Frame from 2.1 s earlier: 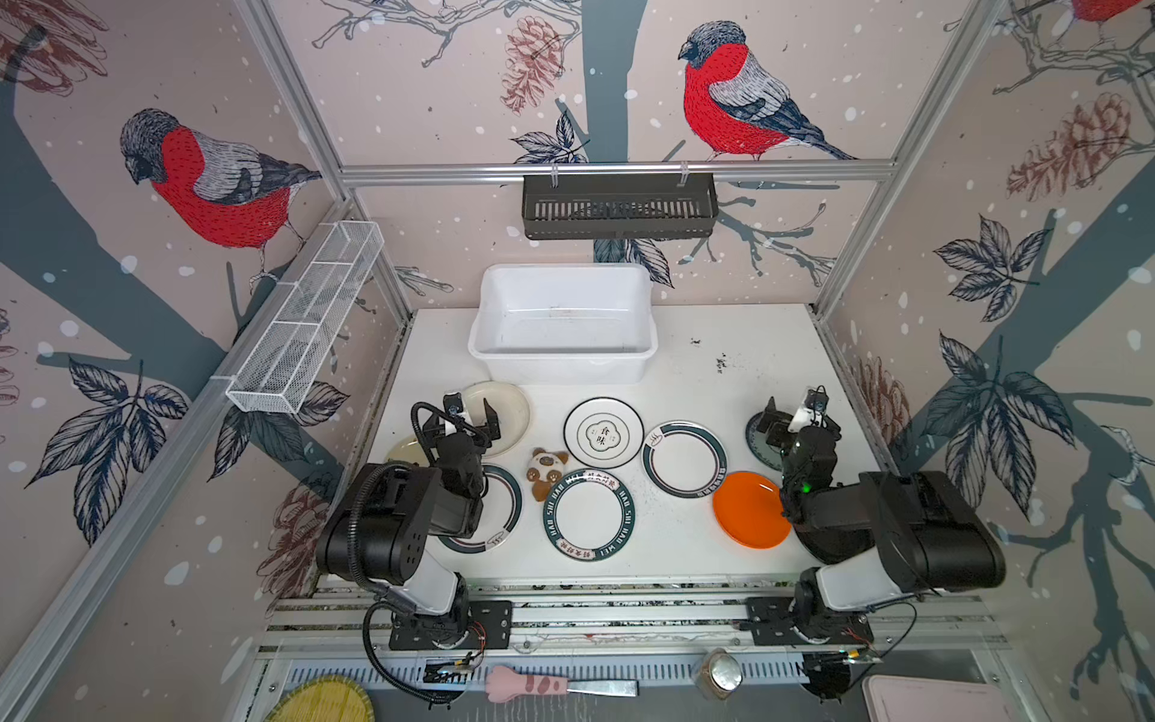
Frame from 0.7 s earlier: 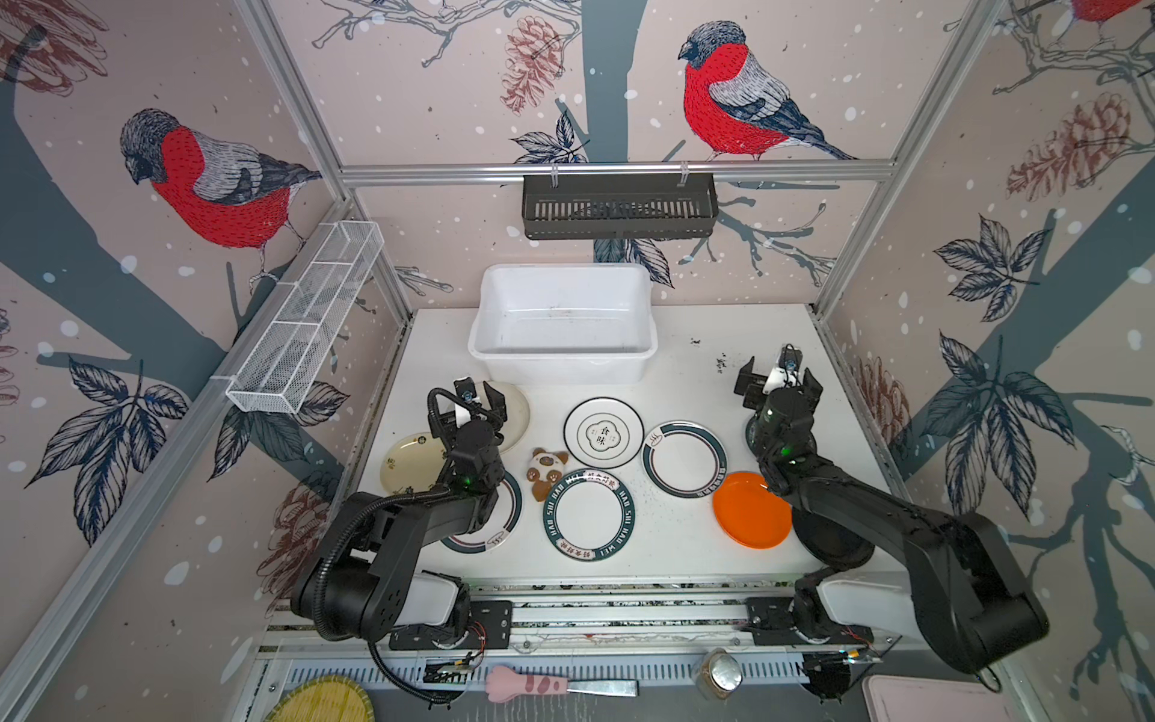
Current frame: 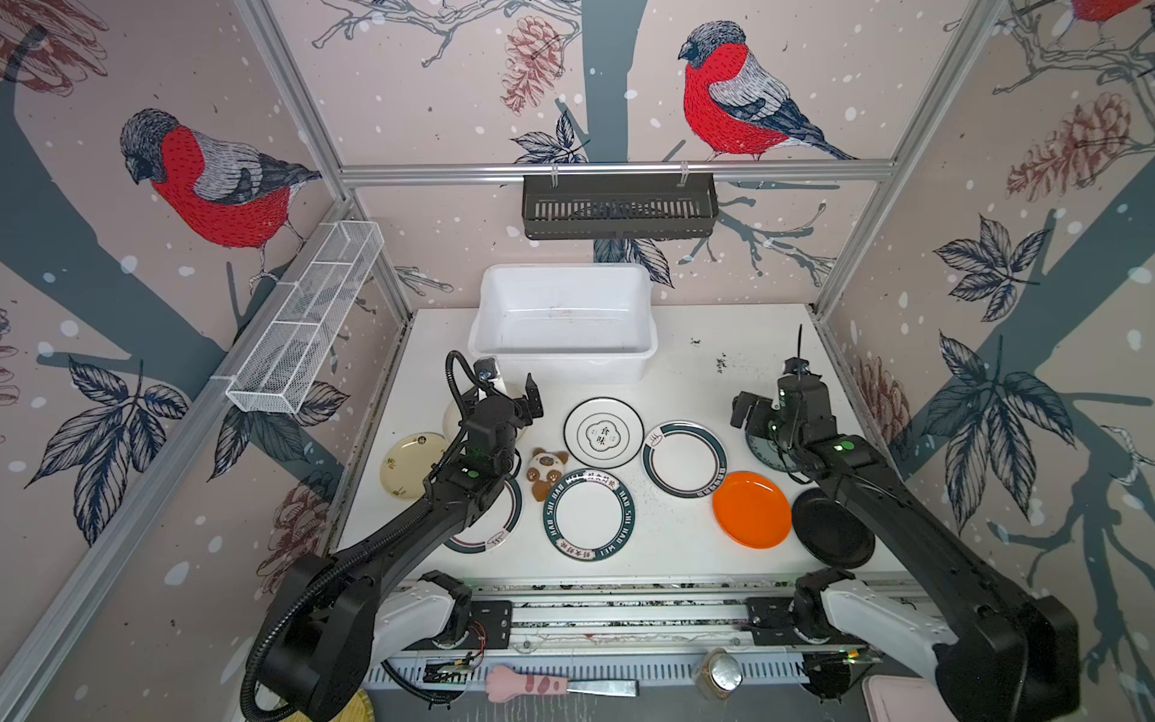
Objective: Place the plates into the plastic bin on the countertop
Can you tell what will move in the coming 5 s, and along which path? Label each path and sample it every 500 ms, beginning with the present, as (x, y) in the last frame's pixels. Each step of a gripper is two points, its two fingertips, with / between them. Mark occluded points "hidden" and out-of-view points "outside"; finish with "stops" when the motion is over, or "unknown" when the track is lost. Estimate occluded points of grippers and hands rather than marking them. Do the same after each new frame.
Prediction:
robot's left gripper: (482, 383)/(529, 376) (500, 388)/(545, 384) (504, 387)/(548, 383) stops
robot's right gripper: (734, 401)/(779, 414) (713, 452)/(749, 470) (700, 461)/(725, 481) (691, 466)/(714, 487) (690, 471)/(714, 493) (689, 466)/(711, 488) (694, 453)/(714, 473) (704, 455)/(714, 465) (709, 456)/(716, 464) (711, 458)/(713, 461) (719, 456)/(719, 457)

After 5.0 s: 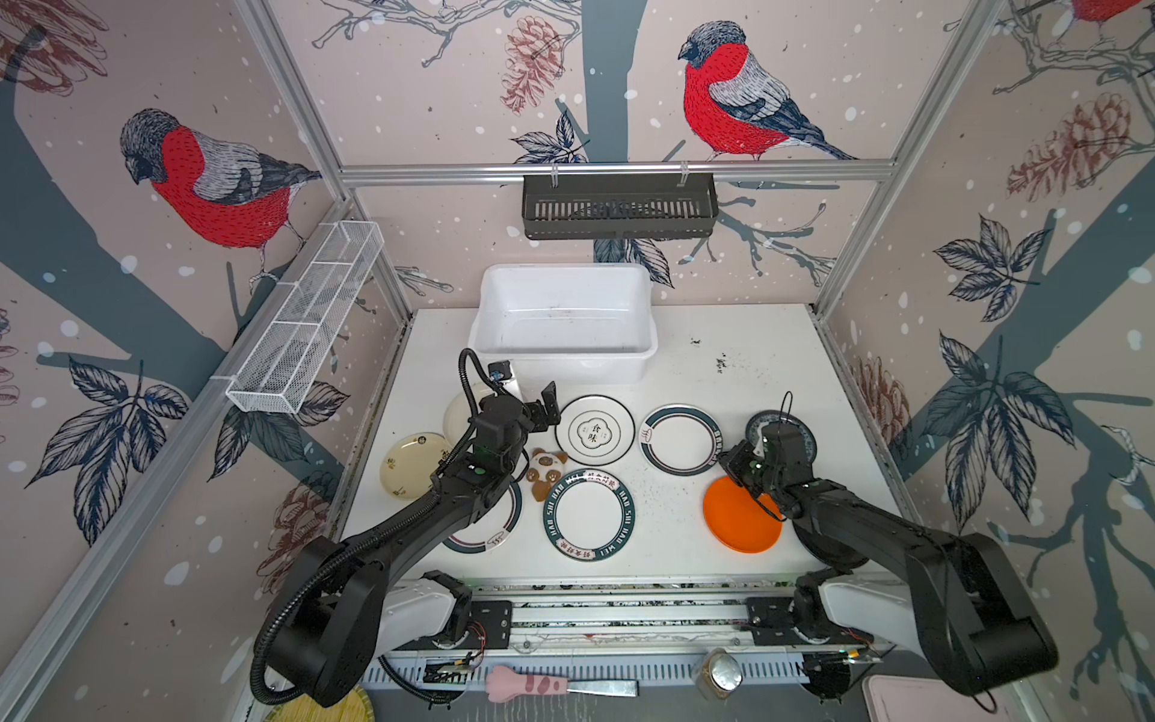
white plate with green and red rim: (682, 439) (689, 434) (687, 435) (684, 437) (684, 437) (679, 429) (695, 412) (709, 395) (697, 379) (681, 376) (658, 355)
robot's left gripper: (509, 389)/(553, 384) (514, 387)/(557, 383) (521, 384)/(565, 382) (522, 389)/(565, 387) (522, 390)/(565, 388) (521, 388)/(564, 387) (529, 385)/(573, 385) (587, 369)/(622, 375) (629, 378)/(650, 382) (646, 376)/(652, 376) (637, 364)/(640, 364)
robot's right gripper: (719, 456)/(719, 457) (726, 444)/(727, 445) (725, 451)/(726, 452) (722, 455)/(723, 456) (714, 446)/(724, 459) (711, 442)/(712, 444) (729, 437)/(730, 438) (747, 412)/(748, 414) (736, 392)/(738, 393) (716, 392)/(717, 393) (706, 372)/(724, 390)

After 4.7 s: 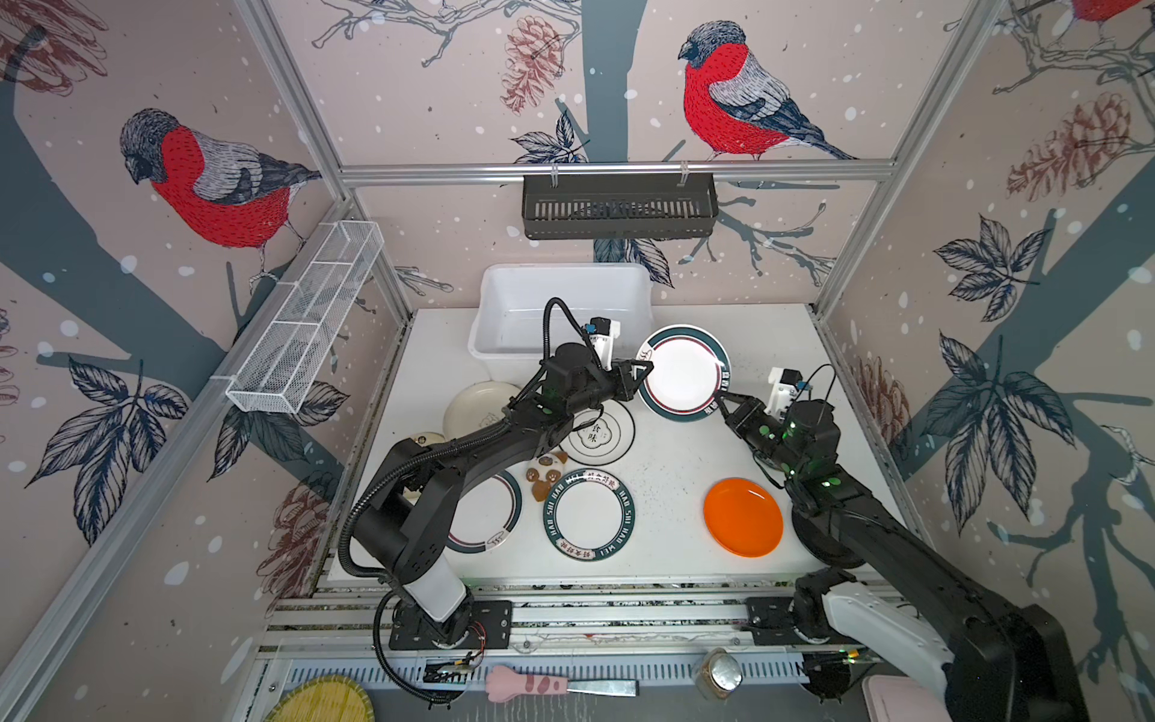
white plate with green and red rim: (682, 372) (646, 346) (614, 327) (588, 315) (591, 326) (594, 327) (599, 336) stops
robot's left gripper: (650, 367)/(653, 367) (621, 350)/(624, 350) (571, 310)/(574, 309) (567, 313)/(570, 313) (572, 321)/(574, 320) (575, 325)/(577, 324) (576, 321)/(585, 319) (565, 322)/(598, 313) (558, 320)/(593, 312) (557, 327)/(596, 322) (549, 340)/(590, 339)
robot's right gripper: (714, 393)/(716, 395) (712, 366)/(734, 384) (715, 371)/(744, 388) (720, 376)/(750, 394) (727, 379)/(759, 400) (734, 380)/(765, 403) (744, 394)/(774, 421) (745, 395)/(778, 421) (736, 405)/(775, 426) (741, 424)/(781, 446) (785, 422)/(824, 451)

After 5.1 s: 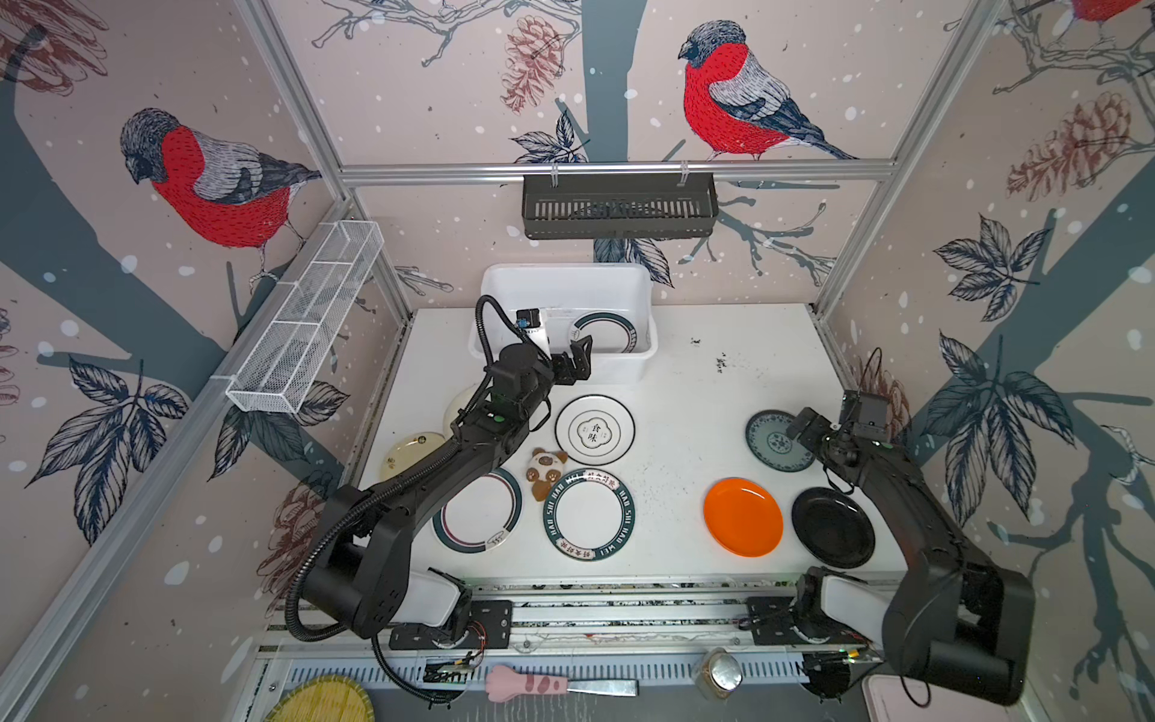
teal patterned plate: (780, 440) (780, 440) (780, 440) (779, 439) (776, 438) (770, 432) (764, 430) (762, 408) (731, 375) (703, 364) (688, 358)
robot's left gripper: (549, 339)/(590, 339) (558, 349)/(597, 350) (560, 346)/(599, 348) (562, 350)/(600, 350) (564, 350)/(601, 350) (565, 353)/(603, 352) (563, 354)/(602, 353) (568, 356)/(606, 356) (578, 357)/(614, 358) (601, 357)/(635, 360) (624, 361)/(646, 363)
robot's right gripper: (792, 425)/(831, 456) (809, 434)/(836, 462) (803, 437)/(823, 460) (794, 438)/(814, 460) (792, 447)/(803, 460) (795, 450)/(798, 453) (793, 445)/(794, 446) (790, 426)/(791, 428) (764, 381)/(766, 382) (735, 370)/(736, 371) (719, 364)/(721, 365)

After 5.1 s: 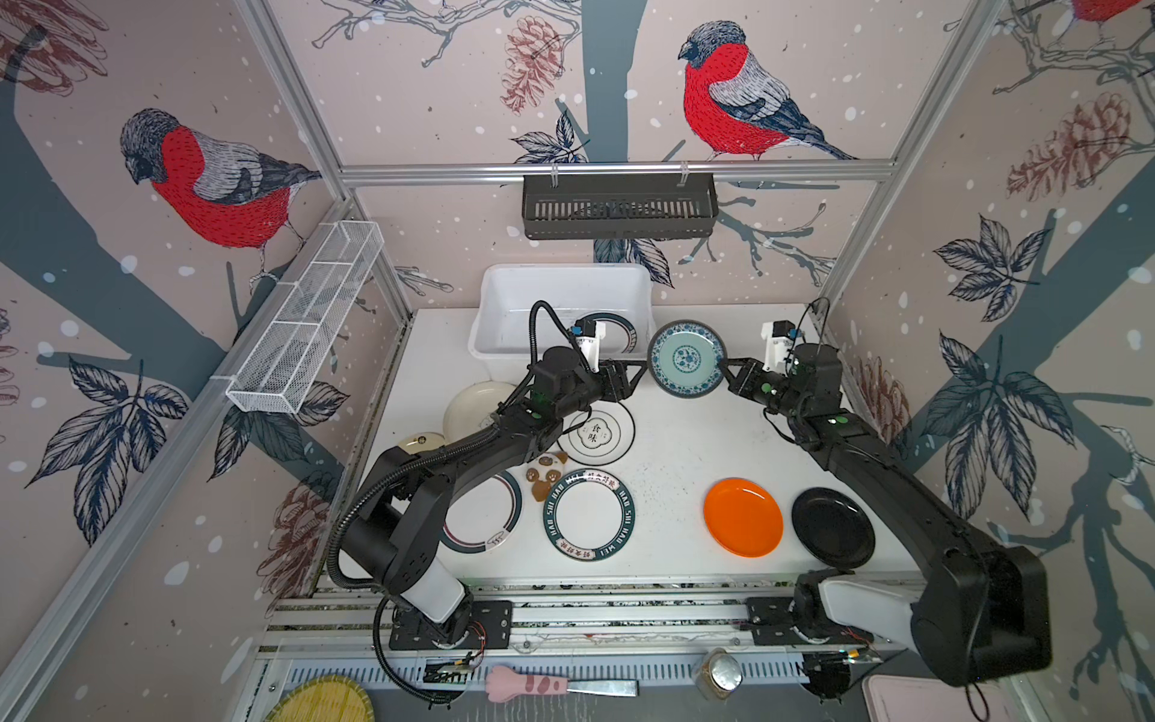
teal patterned plate: (686, 357) (679, 359) (680, 361) (680, 360) (666, 344) (631, 323) (594, 308) (597, 319) (595, 331) (599, 334) (605, 334)
robot's left gripper: (627, 364)/(647, 365) (643, 361)/(652, 361) (647, 359)/(649, 359) (649, 358)/(651, 358) (645, 350)/(648, 350) (586, 313)/(588, 313) (570, 309)/(573, 308) (575, 320)/(577, 320) (575, 326)/(577, 325) (568, 327)/(583, 325) (553, 325)/(588, 321)
robot's right gripper: (719, 362)/(720, 363) (710, 361)/(711, 361) (704, 361)/(713, 363) (697, 367)/(726, 372) (704, 376)/(736, 380) (720, 376)/(755, 381) (724, 378)/(761, 384) (729, 377)/(766, 386) (732, 378)/(769, 388) (731, 377)/(768, 388) (755, 371)/(796, 390)

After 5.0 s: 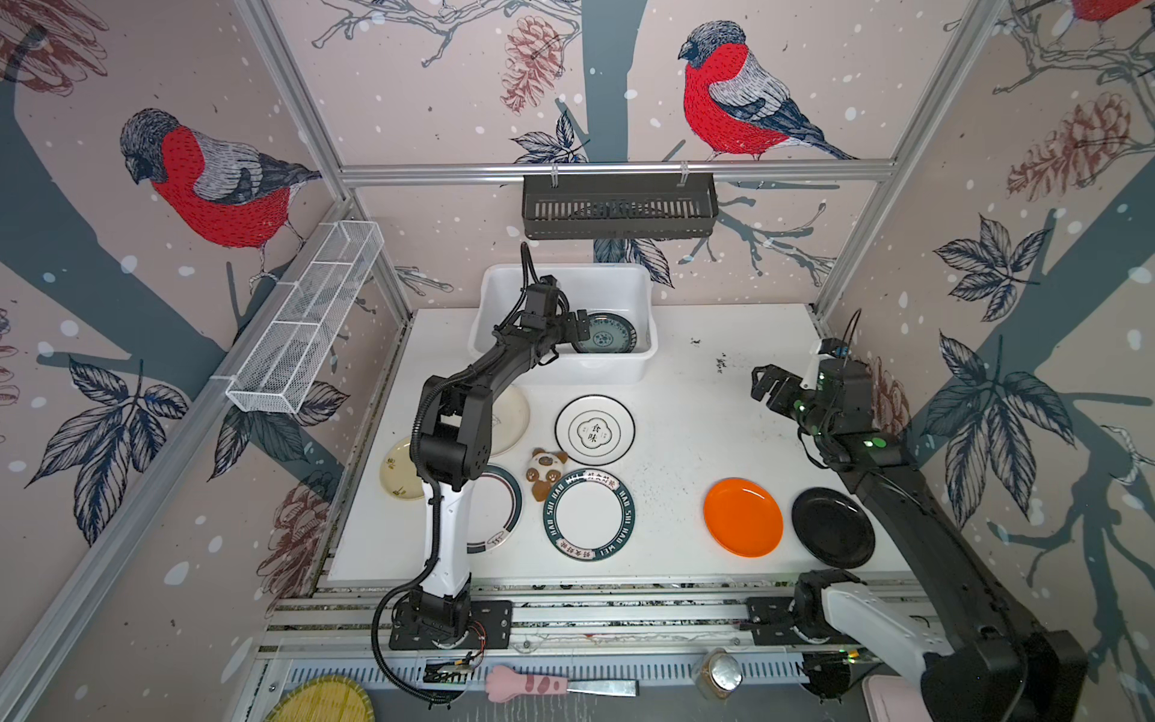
black plate: (832, 527) (832, 527) (832, 527) (832, 527) (832, 527) (826, 521) (815, 503) (804, 481) (786, 462) (767, 444) (765, 443)
robot's left gripper: (553, 325)/(588, 321) (541, 338)/(579, 334) (541, 370)/(578, 366) stops
robot's right gripper: (755, 371)/(796, 390) (767, 404)/(811, 429) (773, 447)/(817, 477) (760, 467)/(800, 499) (767, 470)/(807, 504) (763, 471)/(801, 504) (761, 454)/(796, 487) (748, 436)/(781, 466) (713, 410)/(745, 434) (727, 397)/(760, 420) (783, 434)/(811, 464)

